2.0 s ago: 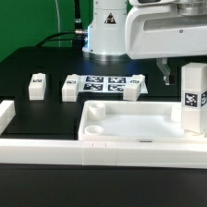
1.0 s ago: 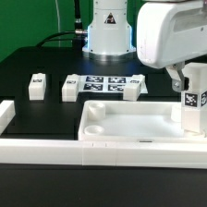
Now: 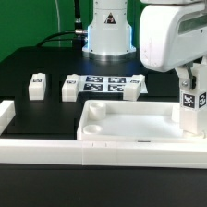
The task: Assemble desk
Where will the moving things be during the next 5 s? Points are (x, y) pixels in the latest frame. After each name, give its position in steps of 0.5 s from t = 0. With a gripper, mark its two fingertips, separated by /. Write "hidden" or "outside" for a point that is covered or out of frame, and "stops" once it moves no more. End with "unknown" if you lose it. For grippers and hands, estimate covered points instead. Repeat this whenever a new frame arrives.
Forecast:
gripper: (188, 88)/(203, 81) (188, 86)/(203, 82) (185, 86)/(205, 84) (186, 85)/(205, 86) (183, 84)/outside (173, 85)/outside (177, 87)/outside (187, 88)/outside (189, 90)/outside (194, 88)/(205, 83) (192, 87)/outside

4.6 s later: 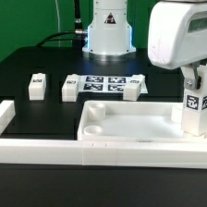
gripper: (194, 87)/(205, 83) (190, 87)/outside (189, 86)/outside (186, 85)/outside (180, 86)/outside (181, 88)/outside (188, 90)/outside (194, 90)/outside (196, 89)/outside (191, 88)/outside (191, 87)/outside

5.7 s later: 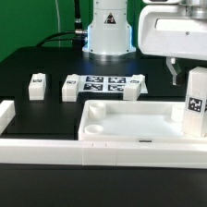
gripper: (184, 85)/outside (184, 88)/outside (187, 91)/outside (191, 93)/outside (198, 91)/outside (195, 91)/outside (190, 90)/outside (189, 88)/outside (189, 87)/outside (179, 87)/outside (181, 90)/outside

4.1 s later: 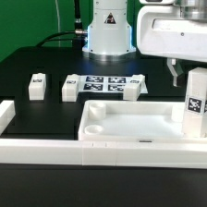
white desk leg with tags: (197, 103) (197, 103) (197, 103) (197, 103) (197, 103) (196, 103) (198, 103) (193, 103) (188, 103) stops
white desk top with corner sockets: (144, 124) (144, 124) (144, 124) (144, 124) (144, 124) (143, 124) (143, 125) (139, 122) (136, 120) stops
gripper: (183, 87)/outside (179, 88)/outside (182, 90)/outside (188, 93)/outside (193, 94)/outside (198, 92)/outside (193, 91)/outside (190, 90)/outside (180, 89)/(200, 92) (172, 82)/outside (158, 52)/(201, 54)

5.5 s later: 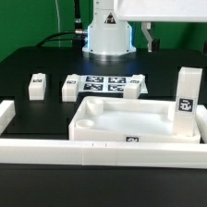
gripper: (158, 52)/(202, 55) (131, 46)/(168, 48) (124, 48)/(160, 50) (116, 72)/(148, 76) (113, 72)/(145, 74) (109, 73)/(140, 75) (110, 76)/(140, 77) (112, 80)/(142, 80) (114, 81)/(143, 83) (115, 87)/(143, 89) (116, 89)/(144, 91)

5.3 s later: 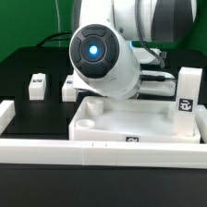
white desk leg with tags: (133, 88) (132, 80) (132, 69) (131, 66) (129, 57) (126, 58) (123, 56) (116, 65) (110, 69) (99, 73) (83, 79)
gripper: (122, 89)/(138, 90) (124, 84)/(137, 84) (124, 66)/(137, 66) (122, 68)/(136, 67) (119, 45)/(134, 43) (114, 41)/(130, 40) (112, 31)/(130, 29) (108, 38)/(126, 36) (101, 41)/(119, 41) (89, 47)/(108, 46) (77, 51)/(96, 51)

